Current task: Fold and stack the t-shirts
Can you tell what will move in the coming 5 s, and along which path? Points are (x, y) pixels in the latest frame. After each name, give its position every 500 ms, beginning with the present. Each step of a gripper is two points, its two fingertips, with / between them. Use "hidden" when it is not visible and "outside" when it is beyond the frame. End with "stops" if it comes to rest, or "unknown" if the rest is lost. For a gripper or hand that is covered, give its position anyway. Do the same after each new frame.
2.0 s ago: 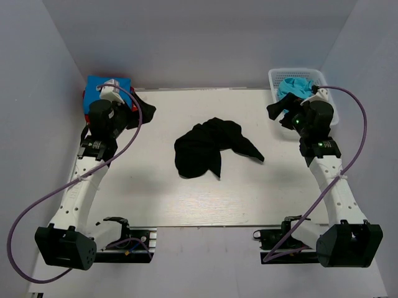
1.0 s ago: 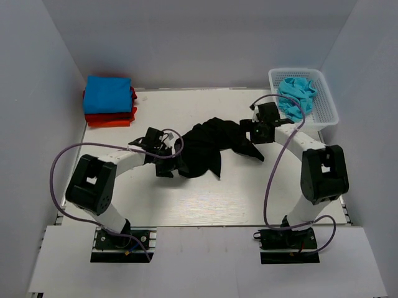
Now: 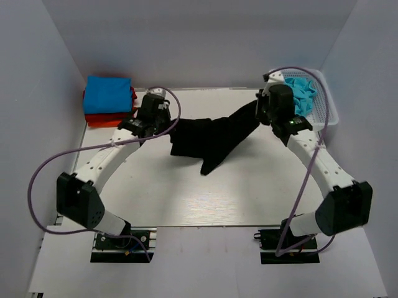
black t-shirt: (213, 136) (208, 113) (199, 126) (199, 156) (196, 147) (193, 137) (193, 136) (193, 136) (193, 136) (194, 133) (198, 121)
robot's left gripper: (173, 128)/(173, 128) (123, 101)/(123, 101) (76, 108)/(76, 108) (123, 118)/(123, 118) (138, 122)/(138, 122) (129, 120)/(145, 112) (120, 171)/(137, 157) (129, 195)/(143, 181) (139, 174)/(139, 174) (138, 172)/(138, 172) (117, 114)/(117, 114)
robot's right gripper: (258, 106)/(258, 106) (294, 85)/(294, 85) (332, 84)/(332, 84) (295, 99)/(295, 99) (266, 105)/(266, 105) (251, 94)/(269, 93) (254, 123)/(273, 128) (255, 144)/(272, 151) (255, 153)/(271, 161) (261, 155)/(261, 155) (278, 99)/(278, 99)

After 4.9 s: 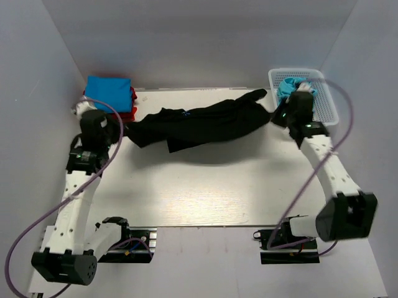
black t-shirt: (201, 123) (184, 111) (191, 160) (196, 166) (198, 159) (202, 153) (206, 160) (208, 164) stops
robot's left gripper: (124, 124)/(124, 124) (31, 68)/(31, 68) outside (109, 38)/(109, 38) (146, 88)/(146, 88) (149, 94)/(149, 94) (144, 122)/(144, 122) (156, 172)/(158, 170) (142, 164)/(158, 152) (152, 138)/(166, 127) (156, 139)/(168, 128)
robot's right gripper: (272, 115)/(272, 115) (341, 61)/(341, 61) (397, 90)/(397, 90) (296, 75)/(296, 75) (264, 90)/(264, 90) (263, 89)/(263, 89) (275, 90)/(275, 90) (277, 105)/(277, 105) (267, 103)/(286, 103) (248, 97)/(265, 96) (241, 118)/(256, 119)

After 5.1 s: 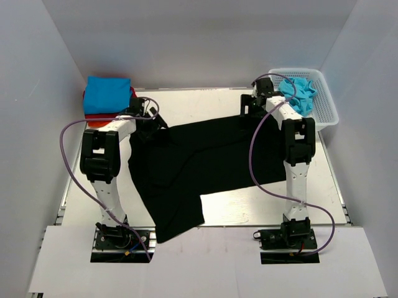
black t-shirt: (208, 165) (198, 160) (190, 156) (190, 156) (190, 156) (190, 156) (190, 156) (190, 156) (191, 154) (192, 152) (194, 149)
robot's left gripper: (155, 139)/(167, 128) (144, 140)/(156, 127) (142, 126)/(156, 116) (128, 123)/(144, 112) (144, 187)/(161, 176) (149, 206)/(166, 193) (144, 221)/(164, 215) (154, 229)/(160, 227) (160, 210)/(160, 210) (160, 200)/(160, 200) (160, 167)/(160, 167)
robot's right gripper: (241, 118)/(257, 119) (247, 117)/(263, 119) (247, 112)/(263, 114) (245, 103)/(263, 103) (255, 146)/(273, 152) (255, 156)/(272, 162) (258, 159)/(276, 166) (264, 159)/(281, 167) (268, 167)/(283, 175) (270, 172)/(271, 173) (271, 161)/(271, 161)

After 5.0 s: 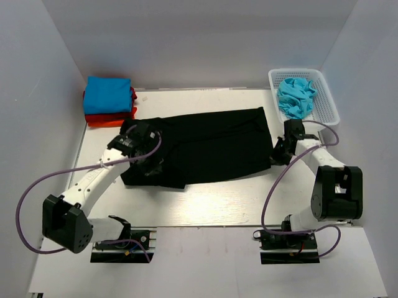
black t-shirt: (194, 149) (193, 139) (192, 135) (192, 135) (193, 134) (198, 127) (223, 145) (227, 147) (222, 148) (216, 150) (214, 150)
robot's left gripper: (160, 171)/(160, 171) (147, 135)/(147, 135) (142, 121)/(142, 121) (133, 110)/(149, 101) (143, 135)/(159, 126) (154, 122)/(168, 113) (200, 97)/(210, 92) (206, 88)/(217, 83) (173, 81)/(190, 78) (160, 138)/(177, 132) (186, 207)/(203, 205)
robot's right gripper: (271, 163)/(271, 163) (271, 141)/(271, 141) (268, 121)/(268, 121) (257, 113)/(267, 116) (239, 118)/(255, 121) (241, 142)/(258, 146) (215, 197)/(227, 189) (231, 171)/(250, 170) (224, 181)/(241, 182) (199, 190)/(213, 190) (239, 203)/(258, 207)

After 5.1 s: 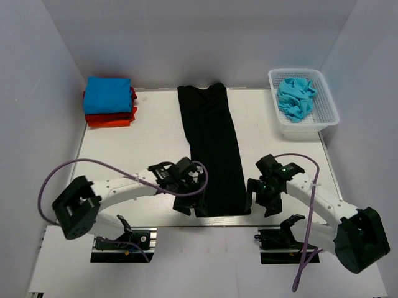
black t-shirt: (214, 150) (214, 150) (214, 150) (212, 137) (209, 127) (208, 124) (208, 122) (208, 122) (208, 122) (208, 122) (207, 132)
robot's left gripper: (190, 214)/(207, 213) (191, 216)/(202, 217) (200, 214)/(200, 214) (203, 176)/(203, 176) (195, 133)/(195, 133) (188, 122)/(188, 122) (179, 117)/(196, 113) (179, 147)/(196, 143) (183, 162)/(197, 159) (190, 161)/(191, 161) (189, 165)/(189, 165)
robot's right gripper: (245, 210)/(264, 215) (244, 210)/(256, 213) (245, 211)/(245, 211) (236, 172)/(236, 172) (231, 133)/(231, 133) (228, 120)/(228, 120) (218, 113)/(231, 117) (228, 141)/(244, 145) (229, 153)/(240, 156) (232, 154)/(232, 154) (235, 160)/(235, 160)

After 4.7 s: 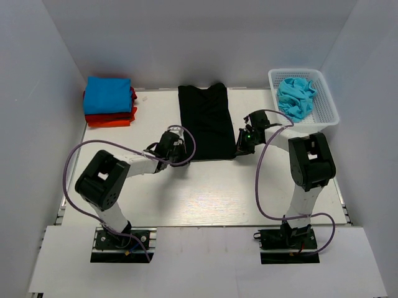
black t-shirt: (208, 122) (206, 139) (206, 140) (205, 138) (203, 137) (202, 137) (206, 159) (209, 172) (209, 172) (209, 171) (211, 164)
robot's left gripper: (190, 161)/(190, 161) (190, 171)/(190, 171) (184, 154)/(184, 154) (174, 136)/(174, 136) (160, 130)/(176, 122) (176, 133)/(192, 126) (188, 148)/(203, 143) (171, 147)/(189, 141) (176, 158)/(182, 156) (183, 153)/(183, 153) (187, 137)/(187, 137)
robot's right gripper: (232, 154)/(232, 154) (237, 167)/(237, 167) (234, 135)/(234, 135) (221, 110)/(221, 110) (206, 105)/(213, 108) (210, 109)/(222, 112) (212, 151)/(224, 154) (220, 152)/(234, 151) (217, 145)/(225, 145) (222, 144)/(222, 144) (237, 137)/(237, 137)

